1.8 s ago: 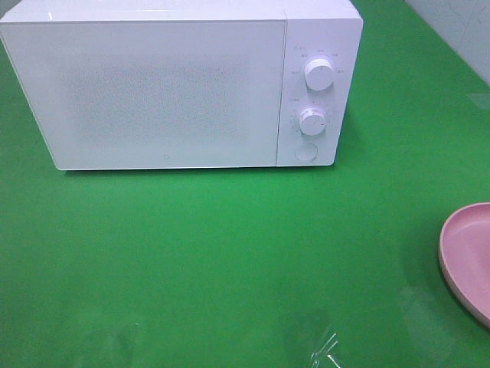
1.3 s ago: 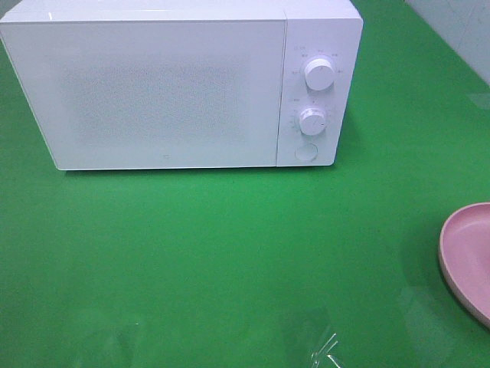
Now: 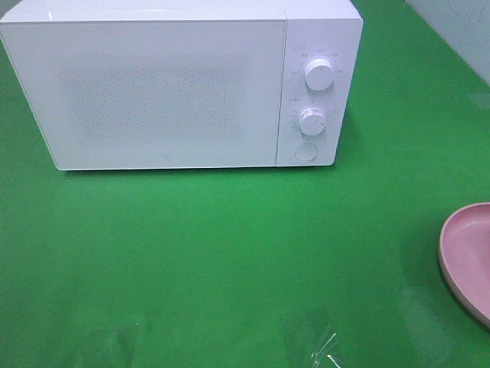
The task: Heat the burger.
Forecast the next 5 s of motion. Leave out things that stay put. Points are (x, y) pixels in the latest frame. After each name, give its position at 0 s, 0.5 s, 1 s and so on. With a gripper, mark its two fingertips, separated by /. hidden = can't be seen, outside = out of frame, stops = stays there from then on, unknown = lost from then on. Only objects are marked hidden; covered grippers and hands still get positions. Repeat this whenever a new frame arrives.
black robot gripper: outside outside (454, 93)/(458, 85) (414, 111)/(419, 101) (375, 129)/(380, 118) (343, 148)/(348, 138) (328, 153)/(334, 144) (331, 159)/(337, 153) (340, 173)/(341, 167) (325, 170)/(325, 164) (317, 162)/(317, 156)

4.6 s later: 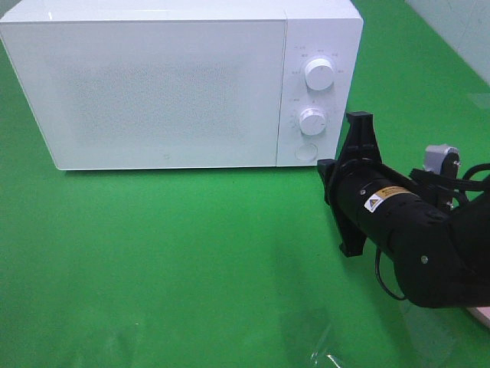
white microwave door: (155, 95) (155, 95) (155, 95) (155, 95) (155, 95) (141, 113) (118, 142) (78, 170) (69, 175) stops
black robot gripper: (321, 169)/(321, 163) (315, 160)/(315, 154) (307, 159)/(307, 153) (307, 156)/(307, 150) (304, 153)/(304, 148) (303, 152)/(303, 148) (302, 152)/(302, 147) (301, 152)/(301, 146) (301, 169)/(299, 164) (309, 186)/(306, 182) (327, 206)/(326, 202)

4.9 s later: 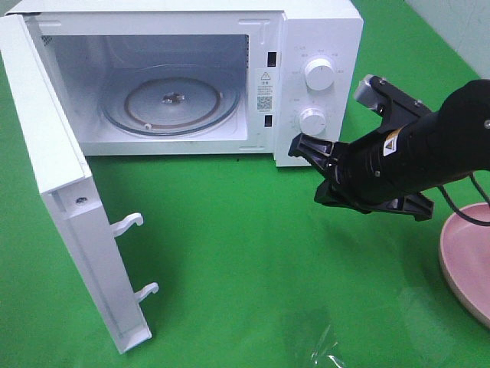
black robot gripper: (320, 201)/(316, 197) (356, 226)/(367, 222) (391, 251)/(417, 247) (421, 272)/(459, 266) (430, 272)/(464, 263) (432, 277)/(463, 263) (424, 288)/(455, 268) (418, 295)/(460, 268) (432, 291)/(462, 275) (452, 289)/(464, 280) (459, 294)/(472, 284)

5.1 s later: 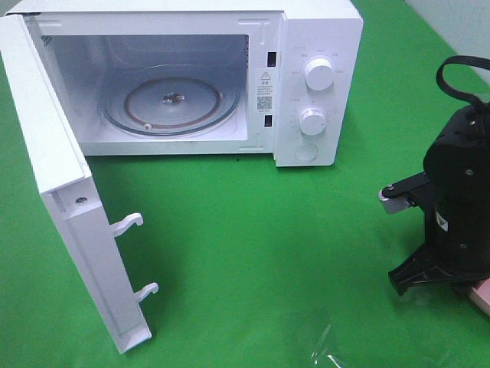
pink plate: (488, 259) (488, 245) hidden hidden hidden (483, 235) (449, 238) (419, 228) (389, 215) (341, 210) (280, 211)
burger: hidden hidden hidden hidden hidden (483, 204) (449, 205) (413, 189) (376, 169) (322, 163) (253, 167)
black robot gripper: (461, 294)/(473, 284) (462, 286)/(476, 275) (482, 281)/(488, 271) (482, 286)/(488, 276) (483, 291)/(487, 280) (482, 294)/(484, 282) (473, 293)/(475, 280) (448, 279)/(449, 266) (419, 262)/(419, 249) (375, 256)/(375, 243) (324, 257)/(325, 244)

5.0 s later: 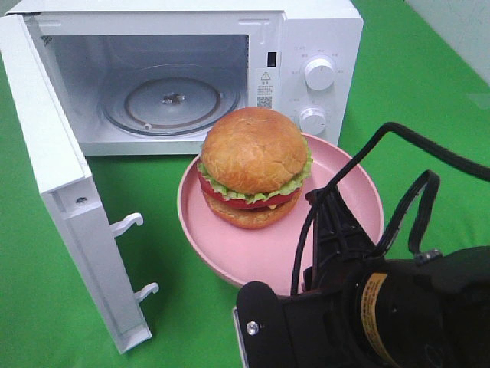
pink plate: (280, 211) (253, 203) (245, 200) (234, 193) (213, 183) (191, 173) (177, 156) (166, 141) (158, 125) (153, 116) (157, 104)
burger: (253, 167) (224, 164) (213, 165) (202, 162) (182, 153) (162, 144) (149, 130) (142, 115) (139, 97) (136, 88) (142, 75)
black robot gripper: (324, 257)/(325, 244) (305, 250)/(307, 237) (303, 243)/(305, 231) (293, 232)/(295, 220) (270, 217)/(273, 206) (248, 202)/(250, 192) (231, 185)/(234, 175) (213, 168)/(215, 158) (199, 154)/(200, 145) (187, 145)/(188, 136) (186, 133)/(188, 124)

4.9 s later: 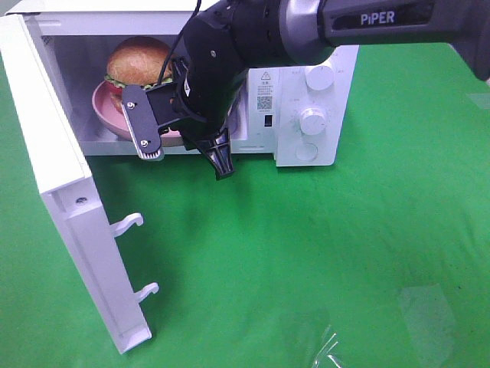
black robot gripper: (187, 133)/(188, 125) (183, 129)/(185, 121) (182, 132)/(184, 121) (184, 136)/(187, 117) (187, 141)/(191, 110) (204, 156)/(210, 116) (228, 175)/(235, 130) (256, 193)/(265, 144) (306, 228)/(329, 171) (357, 271)/(365, 245) (400, 310)/(411, 281)

